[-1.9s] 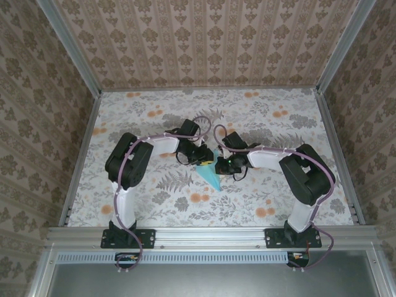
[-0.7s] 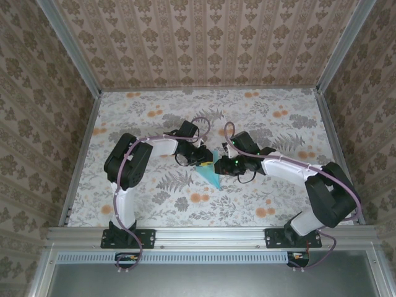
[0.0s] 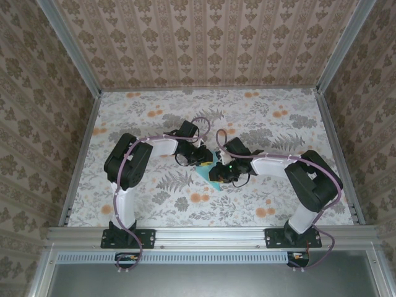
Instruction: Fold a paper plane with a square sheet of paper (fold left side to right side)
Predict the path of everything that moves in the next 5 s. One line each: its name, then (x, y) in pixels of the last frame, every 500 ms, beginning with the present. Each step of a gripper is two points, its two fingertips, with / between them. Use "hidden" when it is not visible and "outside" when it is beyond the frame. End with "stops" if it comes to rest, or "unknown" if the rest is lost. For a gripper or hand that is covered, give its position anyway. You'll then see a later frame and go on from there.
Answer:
robot's right gripper: (209, 180)/(212, 181) (210, 184)/(214, 185) (212, 187)/(216, 187) (213, 188)/(216, 188) (215, 188)/(216, 188) (215, 188)/(216, 188) (216, 190)/(217, 190) (216, 189)/(216, 189) (214, 182)/(215, 182) (216, 185)/(216, 185) (216, 185)/(216, 185)

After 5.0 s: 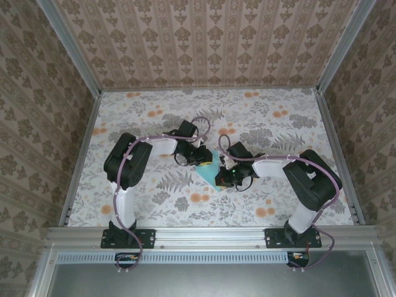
robot's left gripper: (209, 163)/(211, 162) (203, 156)/(206, 155) (197, 146)/(199, 144) (194, 146)/(197, 145) (213, 167)/(216, 167) (214, 173)/(217, 173) (214, 173)/(216, 172) (210, 163)/(213, 162) (204, 156)/(209, 155) (195, 148)/(200, 147) (205, 164)/(211, 162)
robot's right gripper: (216, 185)/(216, 186) (216, 186)/(216, 186) (216, 186)/(216, 186) (216, 186)/(216, 186) (216, 186)/(216, 186) (216, 186)/(216, 186) (216, 186)/(217, 186) (217, 186)/(217, 186) (216, 185)/(216, 185) (216, 166)/(224, 168) (223, 160)/(231, 162)

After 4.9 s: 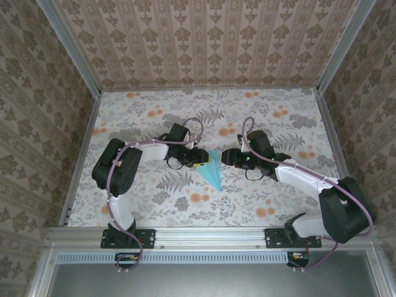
turquoise folded paper: (210, 167) (212, 166) (213, 164) (213, 155) (210, 130) (209, 127) (210, 131) (213, 130) (218, 128) (224, 126) (221, 138)
robot's left gripper: (203, 163)/(209, 161) (208, 163)/(214, 161) (212, 161)/(217, 159) (219, 152)/(219, 152) (210, 118)/(211, 118) (211, 116)/(211, 116) (211, 119)/(211, 119) (208, 120)/(210, 119) (202, 115)/(204, 113) (170, 117)/(178, 114) (146, 128)/(156, 124)
robot's right gripper: (221, 158)/(229, 160) (225, 159)/(234, 161) (221, 164)/(227, 166) (225, 155)/(236, 161) (222, 151)/(228, 157) (209, 144)/(211, 150) (214, 138)/(214, 141) (215, 142)/(216, 142) (218, 147)/(218, 147) (228, 144)/(228, 144) (231, 146)/(231, 146)

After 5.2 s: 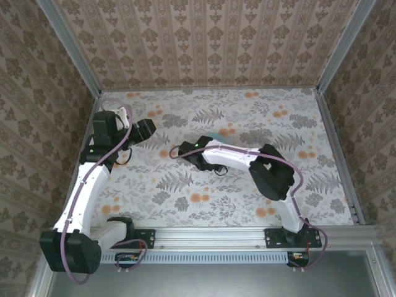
turquoise folded paper: (218, 146) (220, 158) (220, 165) (219, 165) (218, 165) (218, 166) (217, 166) (217, 167) (217, 167) (215, 167) (212, 165)
robot's left gripper: (143, 129)/(154, 124) (147, 135)/(157, 130) (165, 147)/(174, 142) (194, 160)/(203, 155) (208, 155)/(212, 154) (209, 153)/(209, 153) (210, 155)/(210, 155) (210, 155)/(210, 155) (209, 155)/(209, 155) (201, 153)/(207, 153) (200, 162)/(209, 167)
robot's right gripper: (228, 153)/(228, 153) (222, 172)/(225, 168) (215, 180)/(225, 169) (223, 164)/(242, 160) (231, 155)/(249, 157) (234, 151)/(247, 153) (224, 152)/(232, 155) (220, 153)/(225, 155) (222, 154)/(225, 154) (227, 155)/(227, 155) (224, 150)/(224, 150)

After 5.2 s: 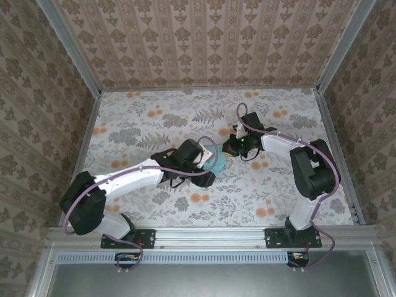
turquoise folded paper: (212, 165) (212, 165) (212, 165) (212, 165) (213, 164) (215, 163) (217, 162) (217, 160) stops
robot's left gripper: (201, 172)/(212, 179) (204, 176)/(215, 185) (204, 179)/(210, 184) (206, 180)/(209, 183) (209, 181)/(209, 181) (212, 177)/(212, 177) (215, 179)/(215, 179) (216, 175)/(216, 175) stops
robot's right gripper: (222, 152)/(222, 152) (221, 153)/(222, 153) (221, 154)/(221, 154) (221, 155)/(221, 155) (223, 149)/(227, 151) (238, 148)/(249, 152) (236, 156)/(246, 160) (230, 159)/(239, 163) (223, 160)/(231, 164) (219, 158)/(225, 162) (217, 158)/(223, 161)

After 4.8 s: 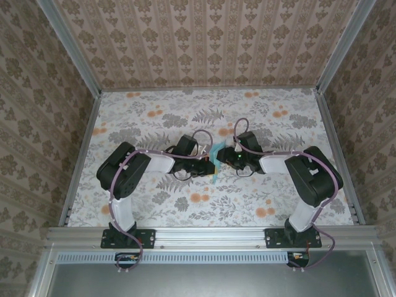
robot's left gripper: (216, 173)/(216, 173) (215, 174)/(216, 173) (211, 172)/(215, 170) (208, 164)/(213, 162) (211, 163)/(214, 161) (213, 162)/(214, 161) (212, 161)/(212, 161) stops
robot's right gripper: (217, 157)/(223, 161) (217, 158)/(223, 162) (217, 158)/(223, 162) (217, 158)/(223, 162) (217, 159)/(223, 162) (217, 158)/(223, 162) (218, 155)/(226, 159) (214, 151)/(222, 155) (215, 152)/(222, 155) (211, 145)/(218, 149) (211, 149)/(218, 152)

